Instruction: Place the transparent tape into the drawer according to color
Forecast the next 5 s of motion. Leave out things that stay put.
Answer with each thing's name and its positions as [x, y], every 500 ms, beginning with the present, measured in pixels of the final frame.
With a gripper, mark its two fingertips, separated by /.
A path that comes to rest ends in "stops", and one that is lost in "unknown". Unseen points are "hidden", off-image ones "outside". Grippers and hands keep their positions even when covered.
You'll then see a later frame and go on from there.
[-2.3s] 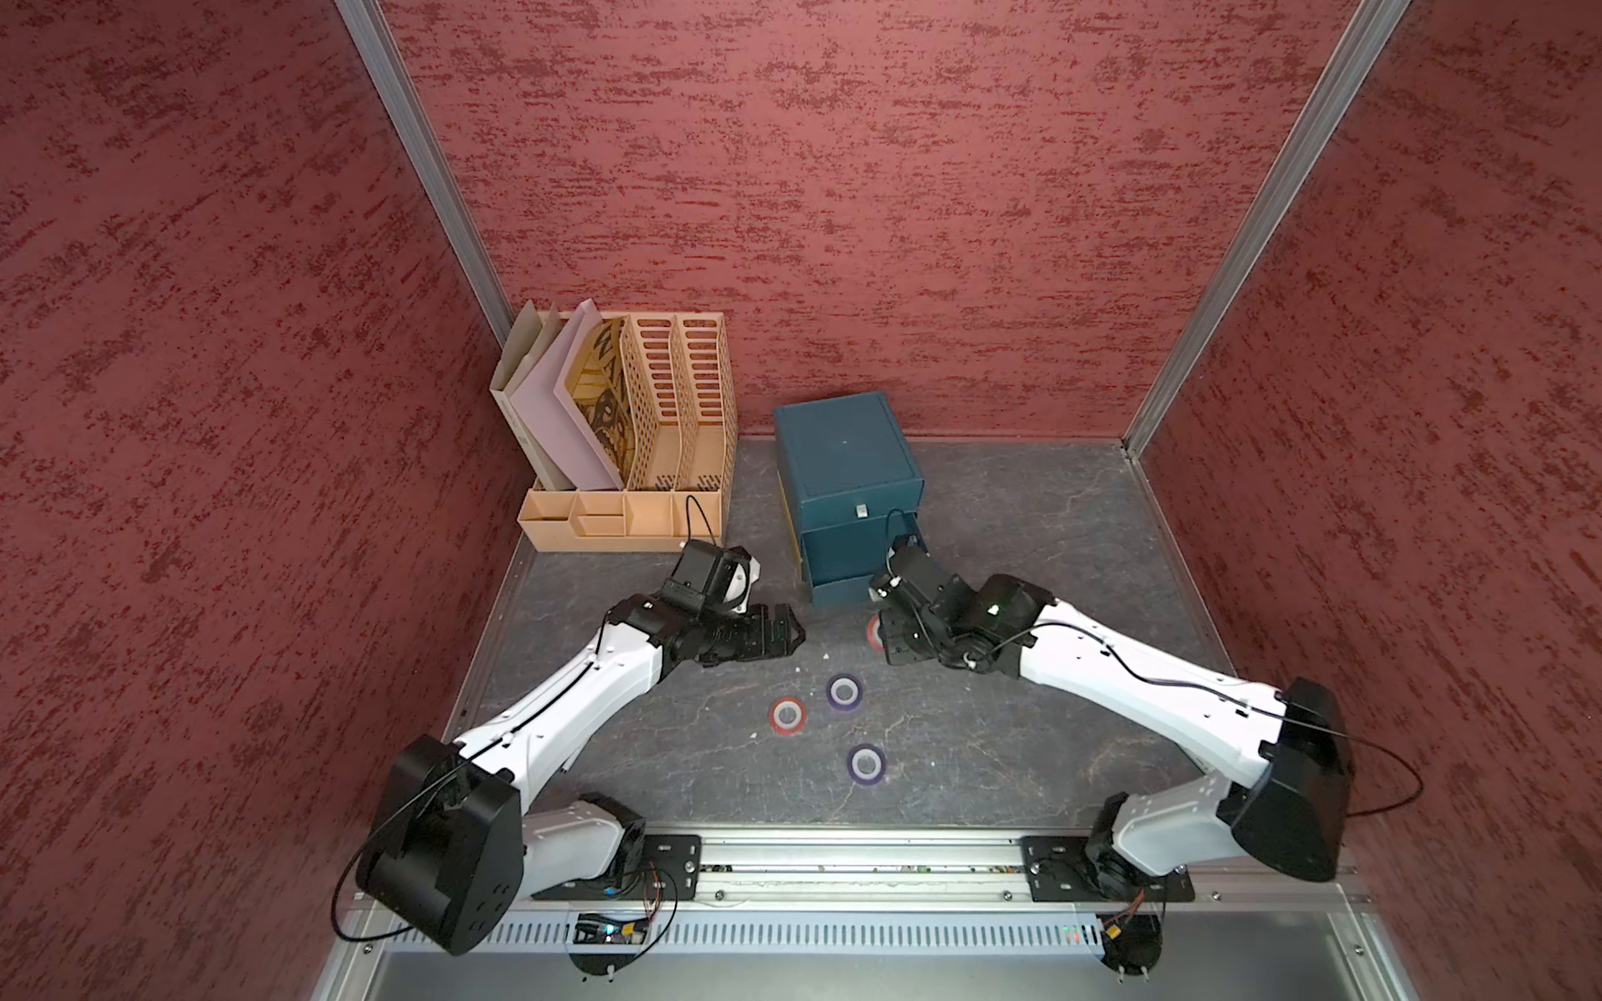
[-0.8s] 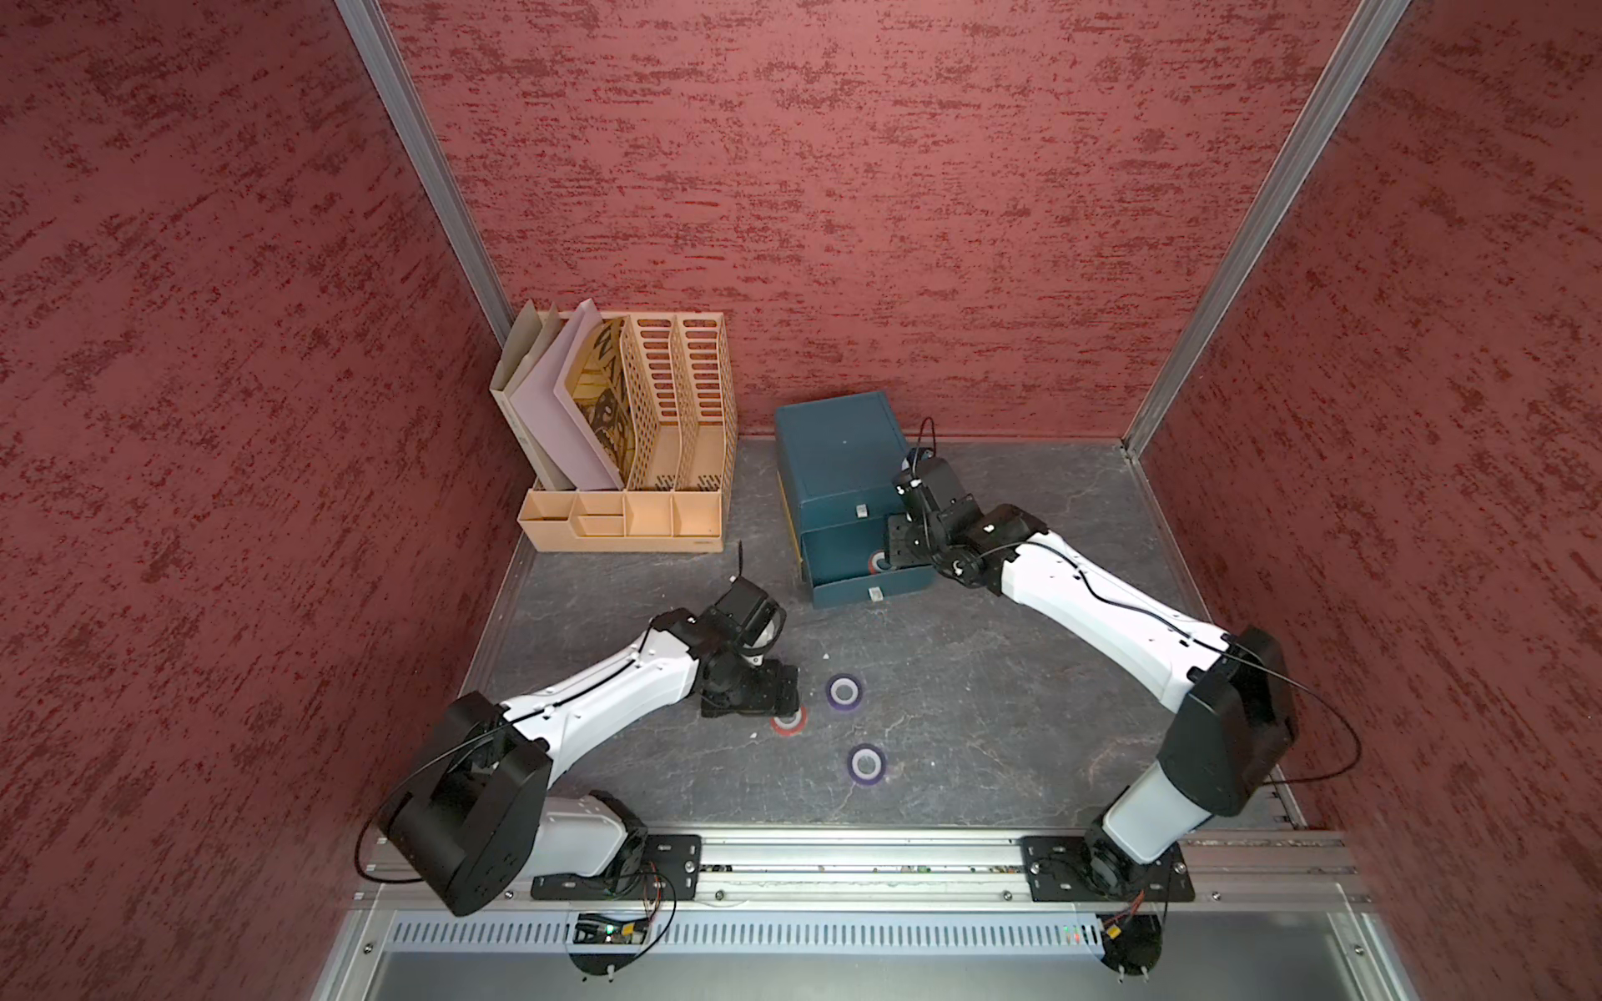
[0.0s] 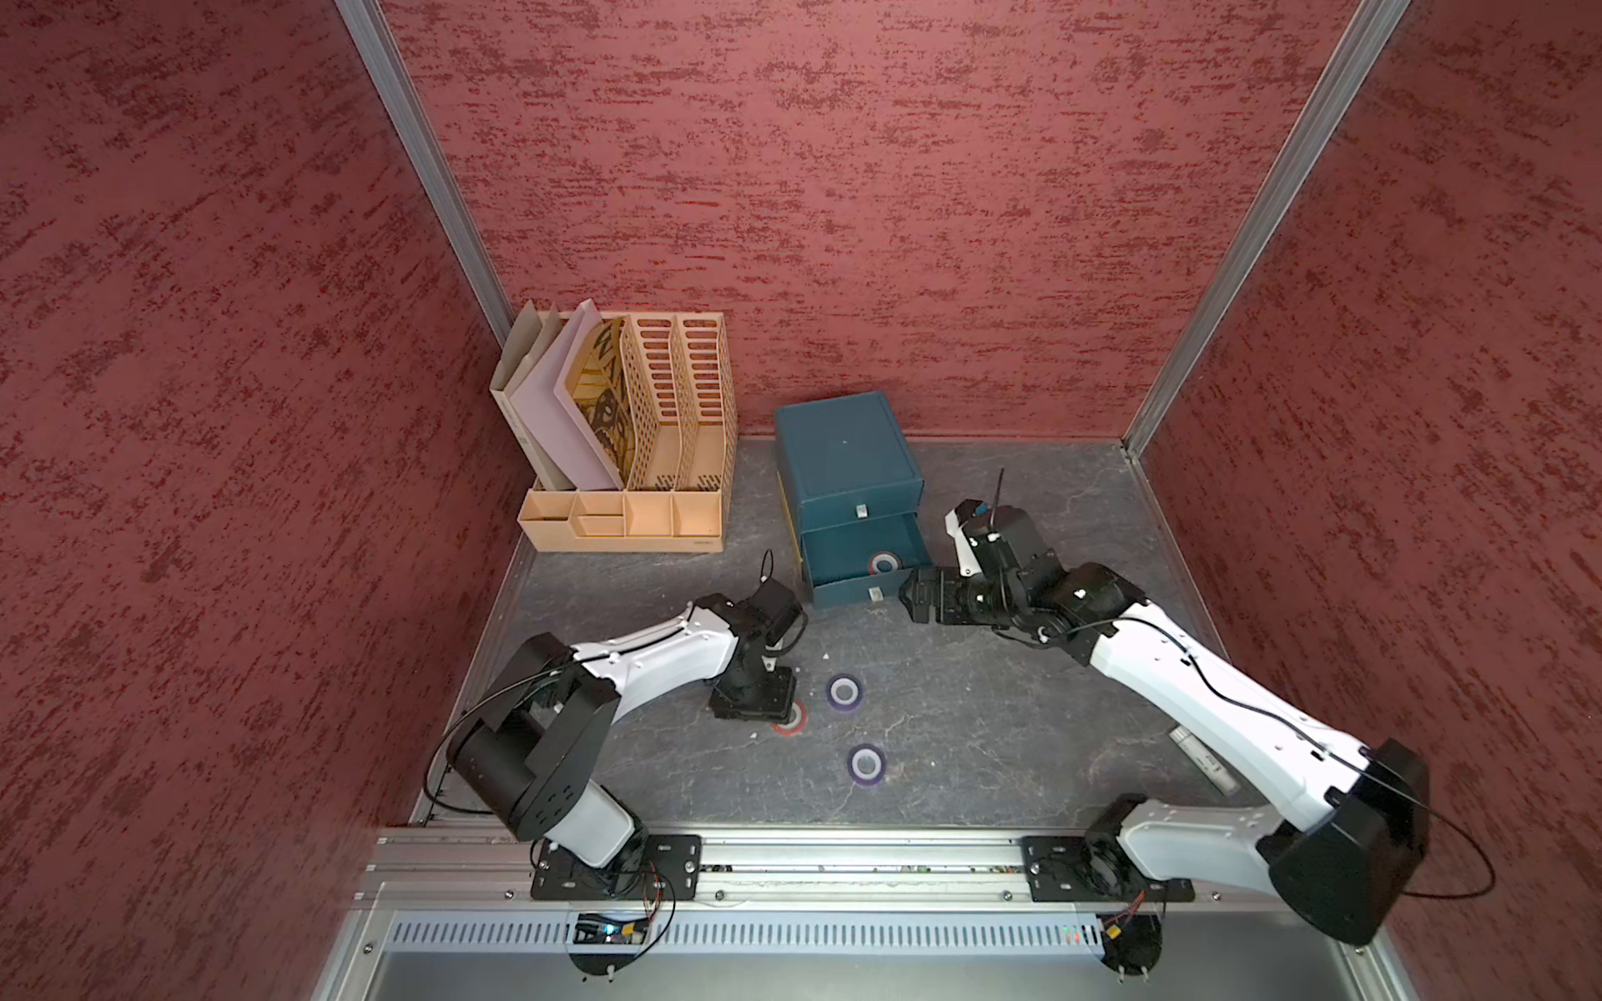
red tape roll: [789, 716] [784, 717] [780, 718] [782, 709] [811, 661] [828, 585] [845, 556] [848, 569] stops
robot's left gripper: [749, 718]/[786, 721] [755, 715]/[784, 720] [758, 716]/[775, 719] [759, 715]/[770, 717] [782, 660]/[793, 661] [802, 571]/[812, 573] [817, 543]/[828, 545] [809, 535]/[845, 543] [780, 507]/[834, 511] [785, 467]/[835, 462] [784, 488]/[820, 482]
robot's right gripper: [901, 593]/[960, 595] [908, 594]/[966, 598] [911, 596]/[969, 600] [918, 610]/[976, 615] [930, 618]/[988, 626] [934, 618]/[992, 628] [937, 615]/[994, 626] [932, 614]/[989, 625] [916, 614]/[972, 623] [893, 608]/[948, 611] [882, 606]/[937, 607]

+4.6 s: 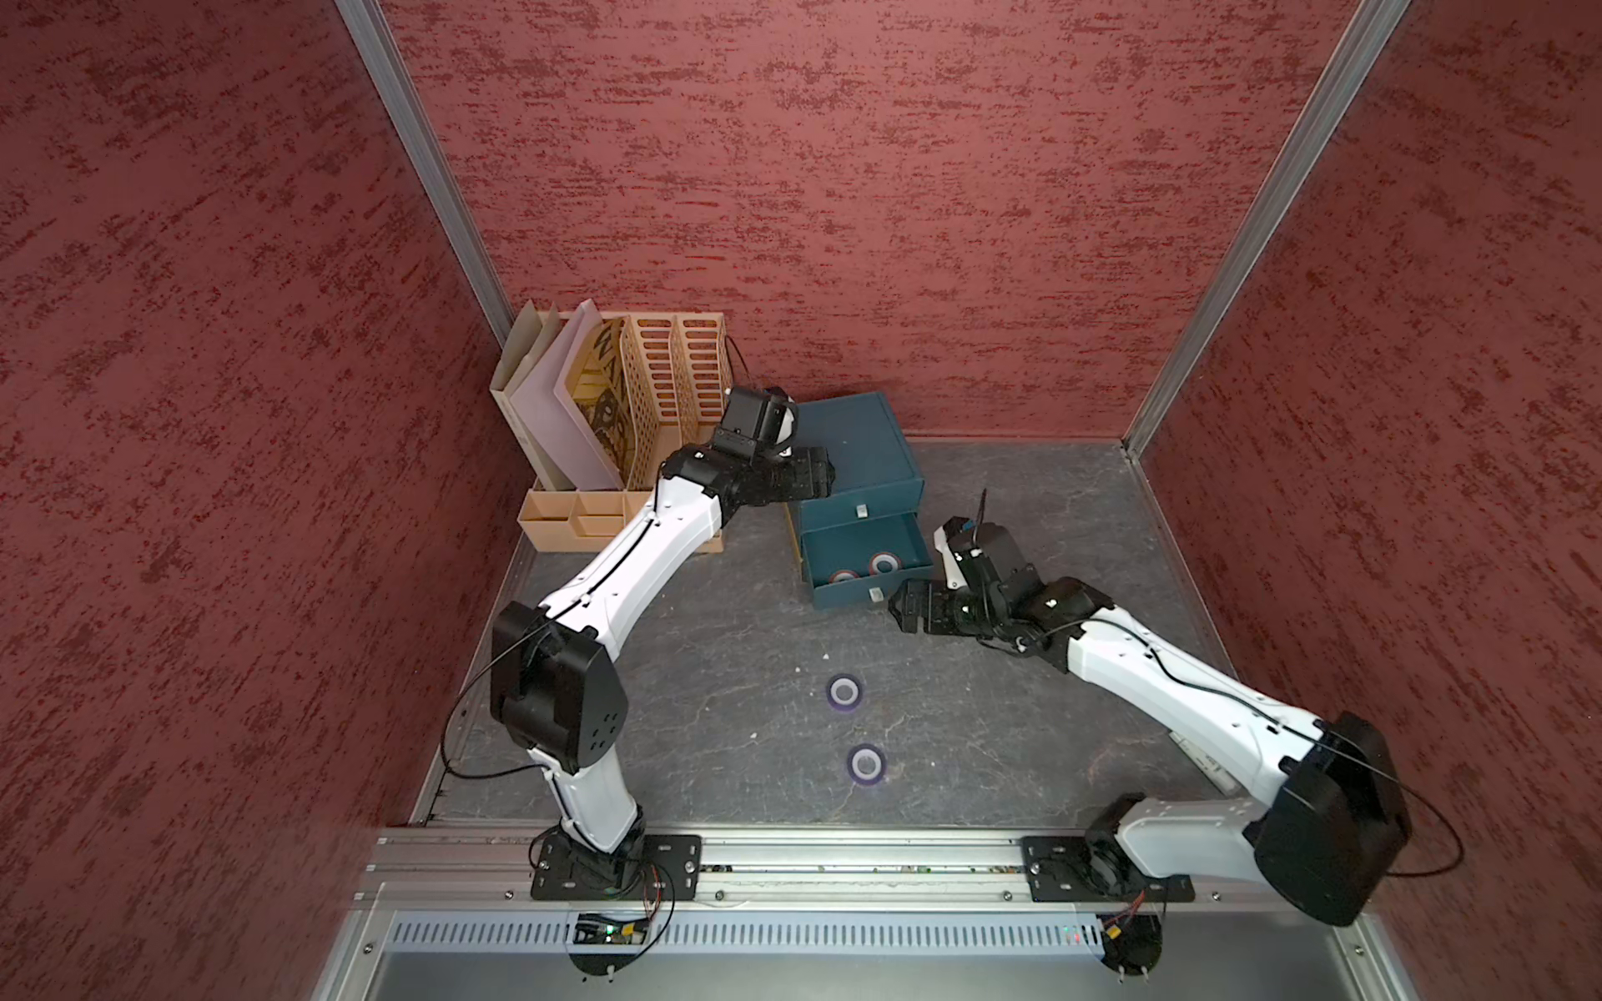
teal drawer: [866, 561] [866, 561] [866, 561] [866, 558] [862, 548] [855, 524] [851, 508] stops
robot's right gripper: [890, 605]/[945, 609] [880, 605]/[933, 605] [873, 602]/[896, 599] [861, 597]/[882, 595] [857, 585]/[877, 582] [845, 568]/[867, 564] [837, 549]/[860, 546] [836, 542]/[863, 538] [845, 571]/[875, 574] stops

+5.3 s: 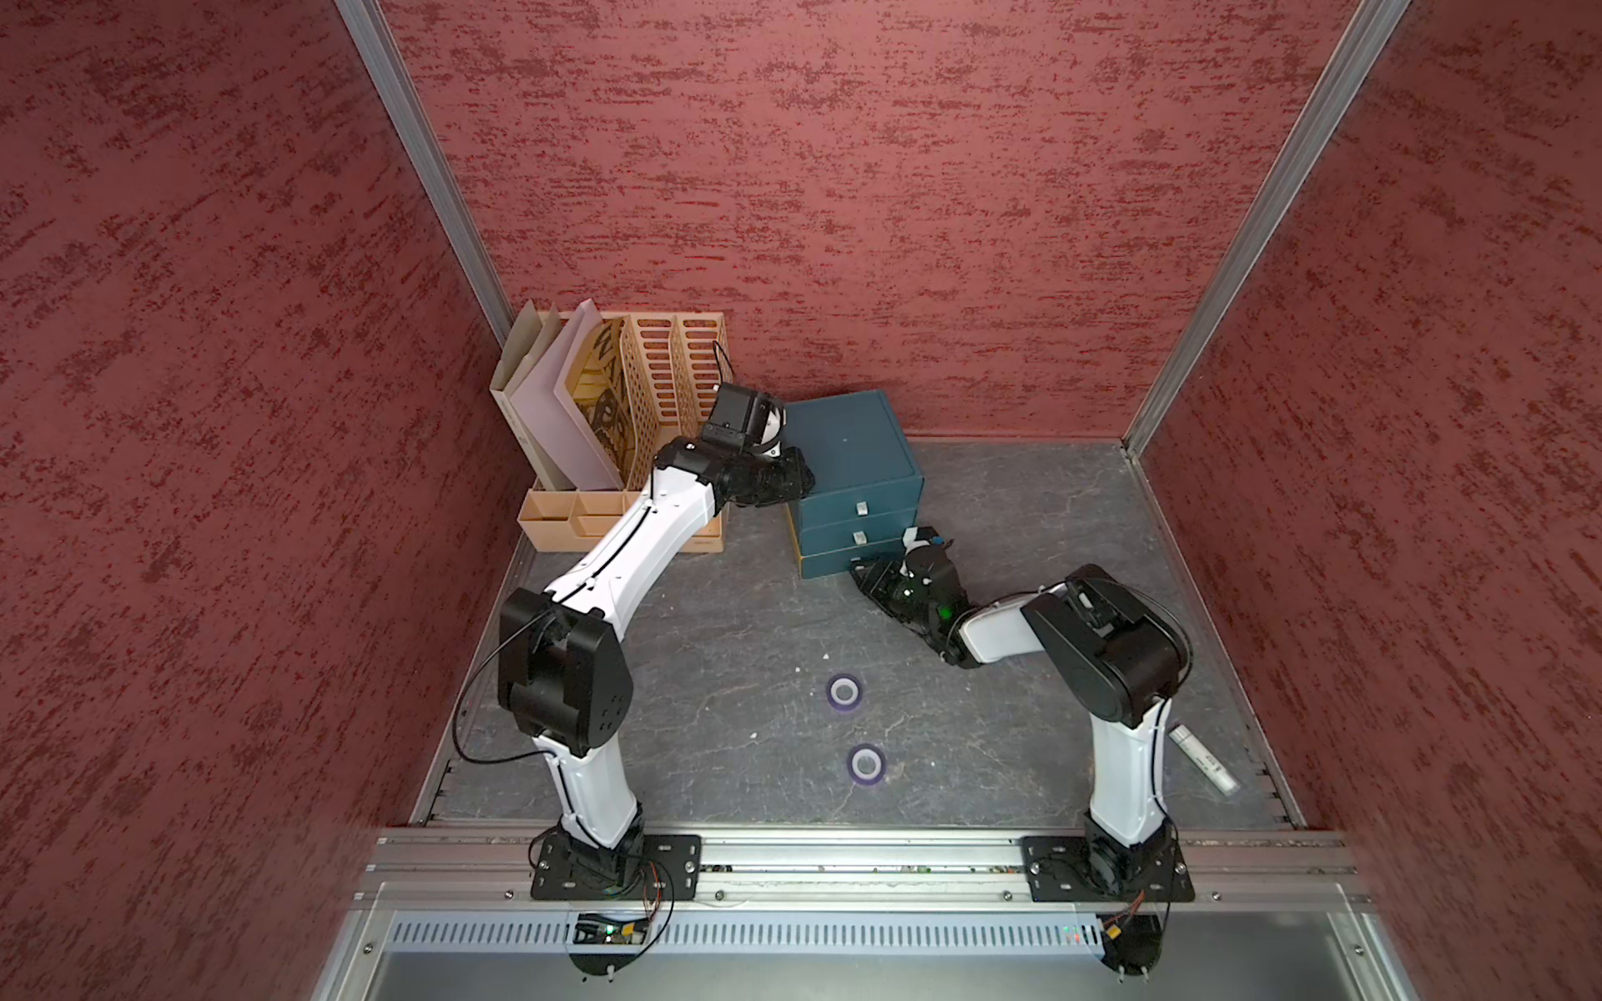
teal drawer: [849, 523] [849, 523] [852, 531] [860, 557] [867, 582] [872, 589] stops
robot's left gripper: [794, 486]/[814, 482] [795, 486]/[815, 482] [796, 487]/[815, 483] [796, 487]/[816, 483] [796, 487]/[815, 483] [789, 494]/[822, 488] [776, 530]/[826, 520] [770, 541]/[823, 532] [763, 626]/[816, 615] [761, 640]/[816, 628] [761, 643]/[815, 632]
robot's right gripper: [854, 563]/[866, 575] [856, 554]/[863, 562] [863, 563]/[863, 563] [872, 595]/[872, 596] [878, 623]/[879, 625] [874, 610]/[897, 629] [880, 643]/[928, 658] [882, 696]/[938, 697] [865, 750]/[909, 731] [866, 767]/[896, 749] [869, 770]/[886, 758]

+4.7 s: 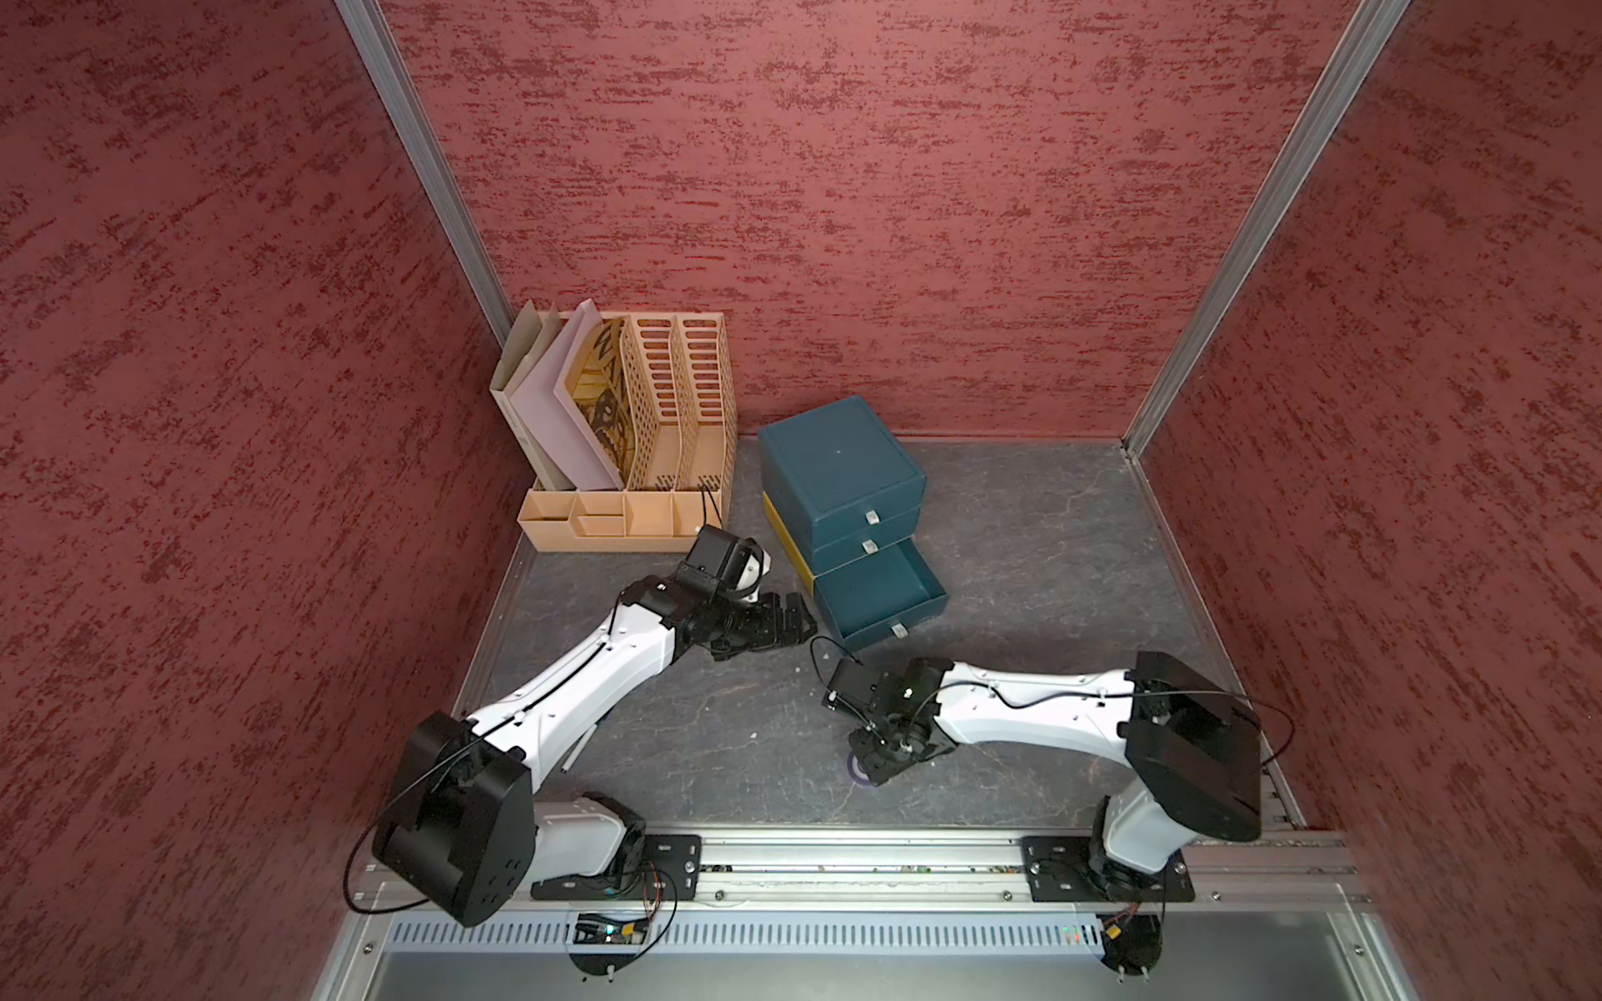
purple tape roll: [866, 763] [866, 768] [877, 731] [888, 693] [897, 650] [904, 583] [900, 589] stops
robot's left gripper: [761, 641]/[815, 630] [759, 646]/[814, 634] [757, 647]/[813, 636] [763, 651]/[818, 642] [772, 667]/[828, 661] [783, 681]/[840, 679] [784, 691]/[843, 696] [789, 688]/[849, 697] [784, 683]/[844, 693] stops
robot's right gripper: [868, 769]/[894, 753] [871, 769]/[882, 762] [872, 766]/[879, 761] [876, 726]/[884, 722] [914, 641]/[923, 640] [918, 580]/[926, 580] [902, 576]/[931, 576] [910, 573]/[945, 574] stops

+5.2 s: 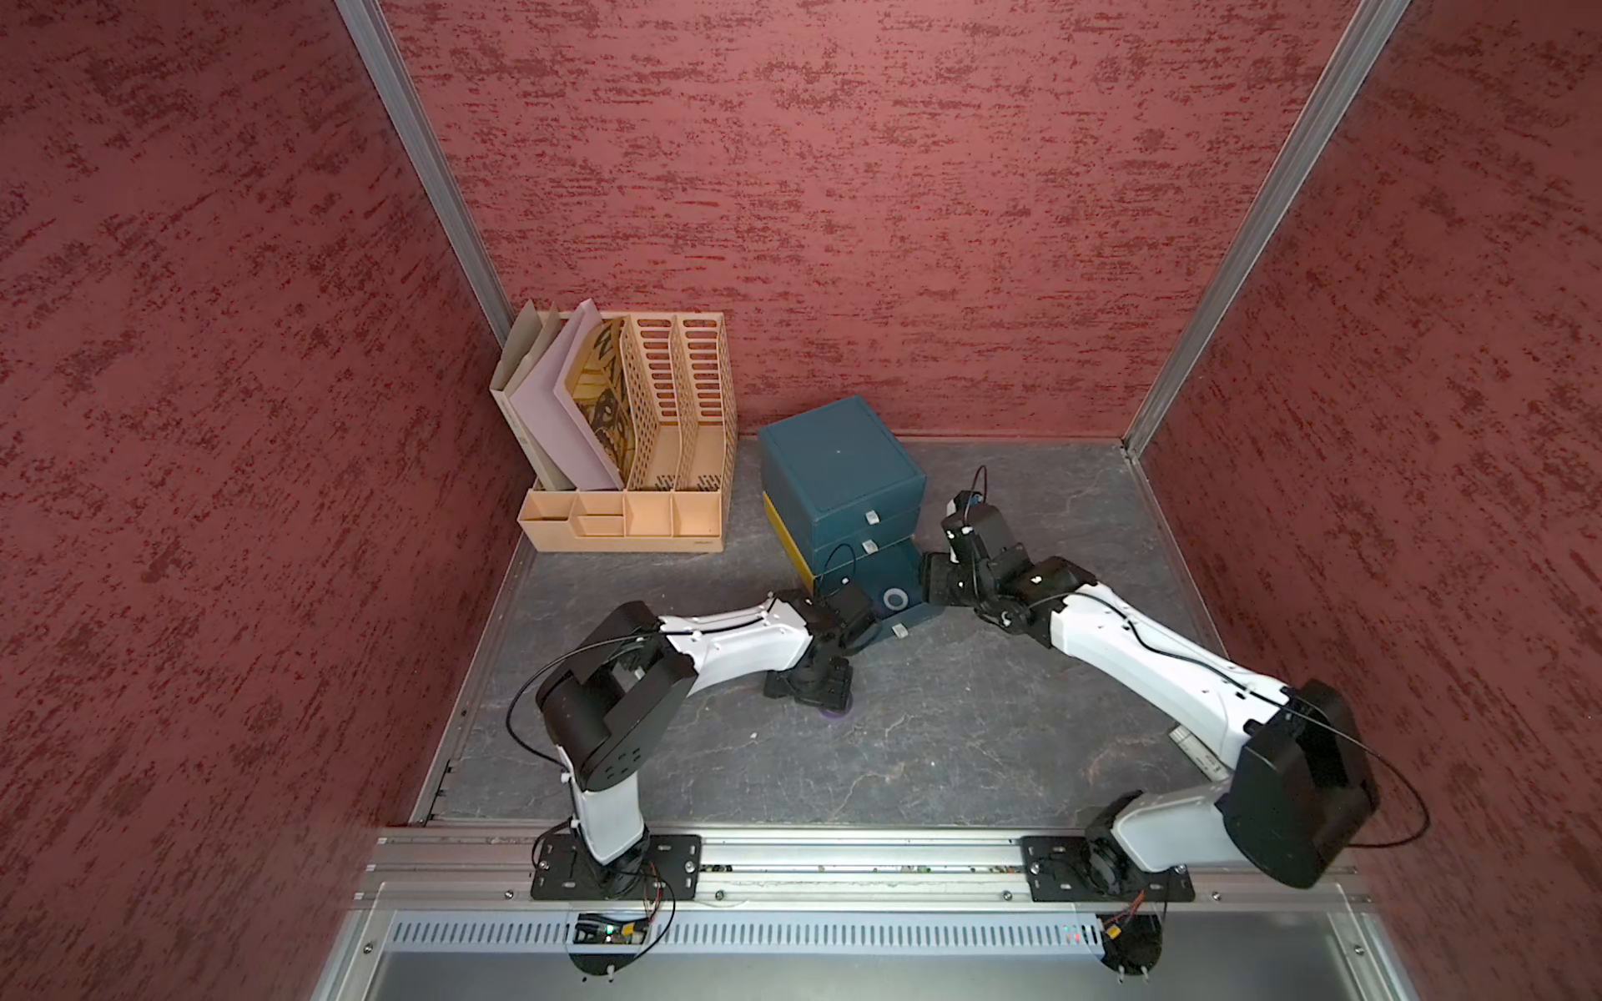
purple tape roll: [834, 698] [818, 701] [818, 701] hidden hidden hidden hidden [851, 616] stops
robot's left gripper: [788, 693]/[832, 703] [804, 700]/[813, 702] [804, 691]/[814, 693] [829, 618]/[839, 620] [843, 591]/[852, 593] [831, 578]/[869, 587] [833, 561]/[890, 572] [777, 498]/[840, 490] [774, 508]/[827, 495] stops
robot's right gripper: [922, 571]/[958, 573] [926, 573]/[962, 575] [928, 588]/[966, 591] [932, 592]/[970, 596] [934, 589]/[972, 594] [931, 591]/[971, 596] [926, 606]/[966, 611] [920, 615]/[962, 620] [914, 615]/[954, 619] [897, 634]/[925, 633] [883, 642]/[909, 638]

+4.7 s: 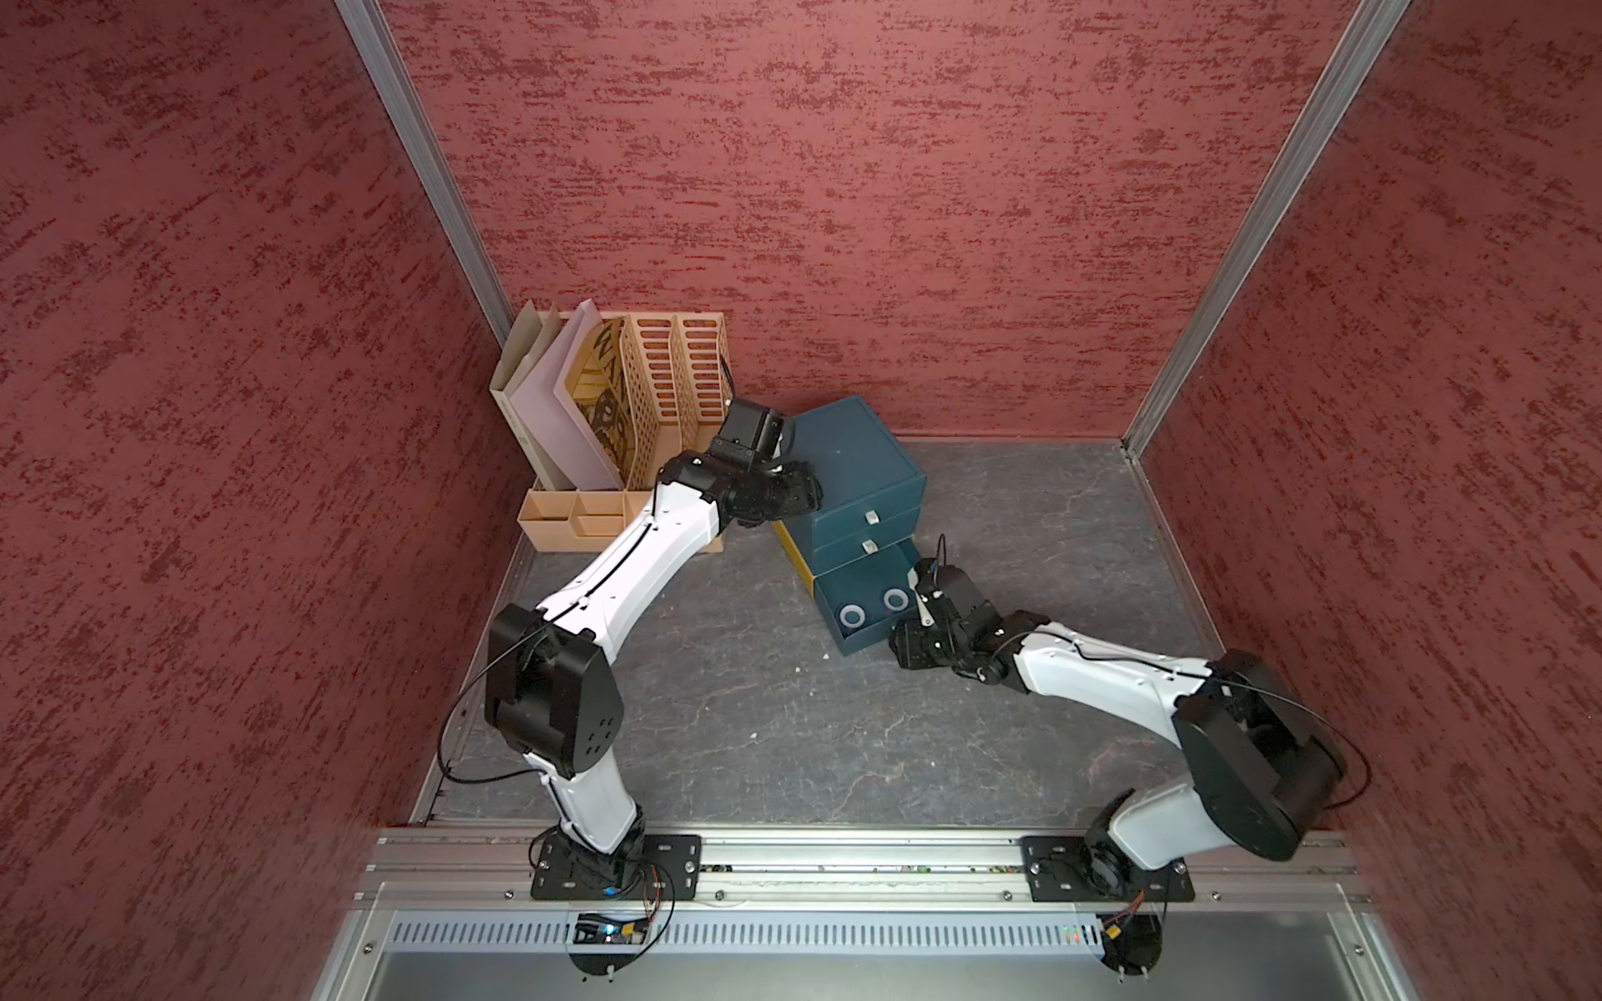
purple tape roll: [894, 598] [890, 592] [884, 582] [876, 571] hidden hidden hidden hidden hidden hidden hidden
purple tape roll: [851, 616] [848, 608] [842, 597] [834, 586] hidden hidden hidden hidden hidden hidden hidden
teal drawer: [879, 596] [874, 586] [867, 573] [856, 553] [847, 536] stops
robot's left gripper: [777, 503]/[818, 493] [779, 501]/[818, 490] [779, 498]/[818, 489] [783, 497]/[819, 489] [785, 493]/[821, 486] [785, 491]/[821, 484] [782, 491]/[823, 484] [754, 502]/[812, 495] [710, 571]/[769, 566] [645, 554]/[704, 545] [625, 556]/[683, 550]
robot's right gripper: [890, 642]/[917, 640] [878, 631]/[904, 626] [868, 612]/[893, 606] [855, 592]/[881, 585] [847, 581]/[872, 575] [840, 576]/[867, 571] [837, 576]/[869, 571] [856, 580]/[907, 576] [924, 572]/[983, 572] [1010, 544]/[1073, 554] [1029, 541]/[1092, 548]

